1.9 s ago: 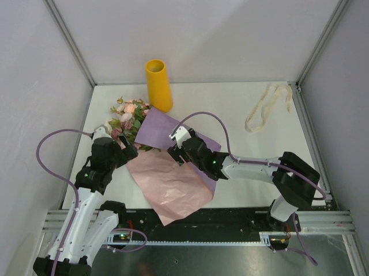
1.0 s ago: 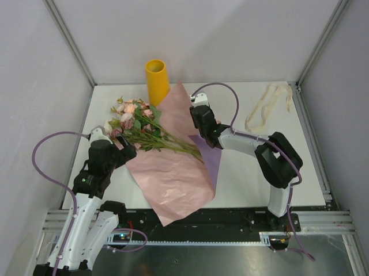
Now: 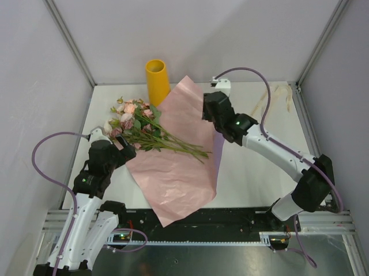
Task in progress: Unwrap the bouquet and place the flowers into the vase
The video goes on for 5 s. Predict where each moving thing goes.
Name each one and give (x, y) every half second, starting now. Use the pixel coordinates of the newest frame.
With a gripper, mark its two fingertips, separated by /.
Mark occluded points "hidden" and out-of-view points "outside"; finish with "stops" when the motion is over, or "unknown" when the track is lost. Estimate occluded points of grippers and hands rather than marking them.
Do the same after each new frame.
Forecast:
pink and purple wrapping paper: (179, 150) (182, 150) (187, 150) stops
mauve rose bunch: (143, 135) (143, 135) (143, 135) (143, 135) (143, 135) (143, 135) (143, 135) (143, 133) (142, 128) stops
robot's left gripper: (115, 157)/(133, 147) (115, 157)/(132, 147) (115, 157)/(132, 147) (115, 157)/(133, 147) (115, 156)/(133, 147) (115, 155)/(133, 147) (116, 155)/(134, 147) (116, 155)/(134, 147) (118, 155)/(135, 147) (118, 155)/(136, 147) (126, 155)/(142, 147)
robot's right gripper: (206, 109)/(215, 108) (192, 137)/(200, 136) (226, 154)/(233, 155) (236, 164)/(243, 166) (222, 154)/(229, 155) (186, 141)/(192, 137) (175, 144)/(180, 141) (176, 148)/(178, 147) (172, 145)/(172, 145) (171, 143)/(171, 142) (168, 143)/(168, 143)

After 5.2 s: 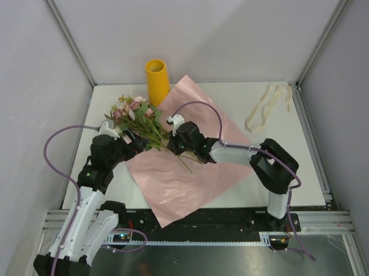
pale pink peony stem: (151, 124) (150, 124) (149, 122) (135, 83) (119, 33) (129, 17) (141, 35) (144, 52) stops
mauve rose bunch: (141, 126) (141, 129) (141, 138) (142, 141) stops
robot's left gripper: (134, 148)/(148, 140) (149, 137)/(157, 128) (160, 136)/(163, 133) (157, 117)/(157, 117) (126, 46)/(126, 46) (137, 21)/(137, 21) (142, 48)/(153, 47) (127, 66)/(141, 61) (143, 132)/(153, 123) (150, 148)/(158, 138) (155, 155)/(160, 147)
robot's right gripper: (168, 146)/(168, 146) (169, 148)/(169, 148) (167, 148)/(167, 148) (166, 152)/(180, 141) (177, 167)/(192, 157) (176, 170)/(190, 158) (184, 167)/(200, 157) (197, 172)/(214, 163) (201, 173)/(219, 165) stops

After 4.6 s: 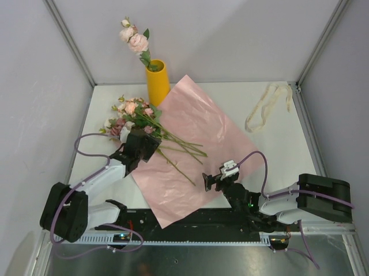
mauve rose bunch: (142, 142) (142, 142) (142, 142) (140, 139) (109, 96) (107, 35) (123, 15) (141, 21) (141, 46) (143, 65) (146, 69)
robot's left gripper: (153, 151)/(160, 141) (155, 156)/(160, 149) (157, 156)/(161, 150) (159, 150)/(159, 150) (136, 113)/(136, 113) (117, 46)/(117, 46) (135, 12)/(135, 12) (149, 28)/(149, 28) (142, 58)/(156, 56) (128, 76)/(148, 72) (118, 102)/(138, 96)

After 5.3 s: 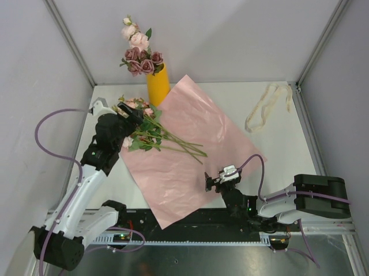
pale pink peony stem: (138, 139) (138, 139) (138, 139) (138, 139) (138, 139) (138, 139) (134, 135) (115, 117) (105, 97) (140, 46) (158, 23)
robot's left gripper: (128, 122)/(141, 111) (145, 138)/(149, 129) (153, 150)/(155, 142) (159, 149)/(160, 142) (163, 149)/(164, 142) (162, 149)/(163, 146) (159, 142)/(159, 142) (133, 123)/(133, 123) (125, 114)/(125, 114) (149, 58)/(149, 58) (163, 25)/(163, 25)
robot's right gripper: (205, 172)/(225, 166) (205, 172)/(224, 166) (204, 172)/(223, 165) (203, 171)/(223, 165) (204, 171)/(224, 165) (206, 172)/(225, 165) (208, 171)/(227, 165) (205, 175)/(224, 167) (205, 175)/(224, 167) (203, 171)/(222, 164) (206, 156)/(222, 154)

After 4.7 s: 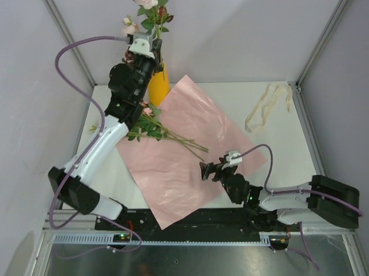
pale pink peony stem: (156, 23) (160, 23) (164, 31) (166, 48) (167, 54) (168, 57) stops
robot's left gripper: (159, 39)/(159, 39) (163, 22)/(163, 22) (163, 40)/(163, 40) (149, 54)/(165, 56) (123, 75)/(144, 76) (135, 137)/(151, 137) (127, 149)/(144, 146) (123, 149)/(139, 145) (130, 152)/(143, 147) (132, 158)/(143, 148) (134, 151)/(144, 141)
robot's right gripper: (201, 162)/(219, 158) (206, 157)/(222, 156) (207, 159)/(223, 158) (211, 157)/(226, 156) (212, 157)/(227, 157) (200, 146)/(213, 143) (192, 143)/(199, 140) (193, 146)/(198, 143) (193, 146)/(196, 144) (191, 143)/(191, 143) (182, 150)/(182, 150)

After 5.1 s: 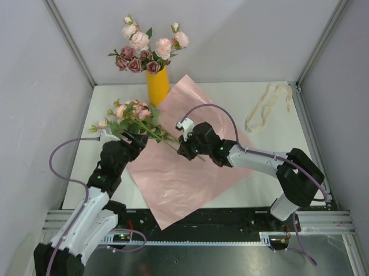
peach rose stem: (140, 126) (136, 131) (135, 130) (132, 126) (131, 120) (133, 117) (130, 117) (123, 120) (125, 110) (129, 81) (133, 36)
cream rose stem: (133, 131) (131, 137) stops
robot's left gripper: (138, 145)/(147, 135) (143, 139)/(149, 129) (142, 141)/(148, 132) (142, 137)/(144, 134) (138, 129)/(140, 126) (141, 130)/(143, 126) (145, 130)/(148, 126) (144, 129)/(147, 126) (145, 129)/(145, 129) (128, 85)/(128, 85) (142, 39)/(142, 39)
robot's right gripper: (179, 151)/(179, 151) (175, 159)/(175, 159) (173, 158)/(173, 158) (173, 161)/(173, 161) (170, 163)/(170, 163) (170, 166)/(170, 166) (170, 161)/(170, 161) (174, 164)/(174, 164) (175, 164)/(176, 164) (175, 166)/(189, 152) (182, 162)/(198, 149)

